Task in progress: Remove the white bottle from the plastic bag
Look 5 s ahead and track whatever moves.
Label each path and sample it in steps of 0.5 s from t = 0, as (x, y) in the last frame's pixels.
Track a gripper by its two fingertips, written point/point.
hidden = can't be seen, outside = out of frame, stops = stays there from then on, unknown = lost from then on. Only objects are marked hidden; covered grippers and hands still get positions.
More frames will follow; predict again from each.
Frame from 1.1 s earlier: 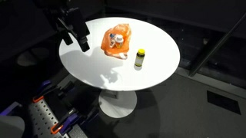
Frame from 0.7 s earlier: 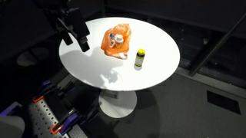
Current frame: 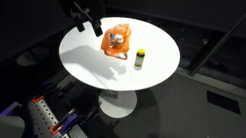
white bottle with orange label: (119, 41) (119, 41) (119, 41) (119, 41) (119, 41) (119, 41) (119, 41) (119, 41) (119, 41) (121, 38) (125, 30)
black two-finger gripper: (82, 30)/(99, 35) (98, 20)/(115, 25) (105, 19)/(121, 25) (110, 19)/(125, 25) (115, 21)/(129, 27) (119, 28)/(132, 34) (118, 33)/(129, 38) (115, 34)/(126, 38) (116, 35)/(124, 38) (119, 32)/(124, 35) (123, 23)/(128, 26)

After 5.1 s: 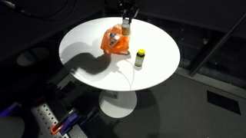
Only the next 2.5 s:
white bottle with orange label: (126, 28) (137, 31) (137, 41) (135, 49) (136, 51) (138, 50)
black two-finger gripper: (124, 20)/(130, 23) (135, 24)/(141, 27) (136, 33)/(141, 37) (134, 39)/(141, 43) (131, 34)/(142, 39) (129, 29)/(142, 34)

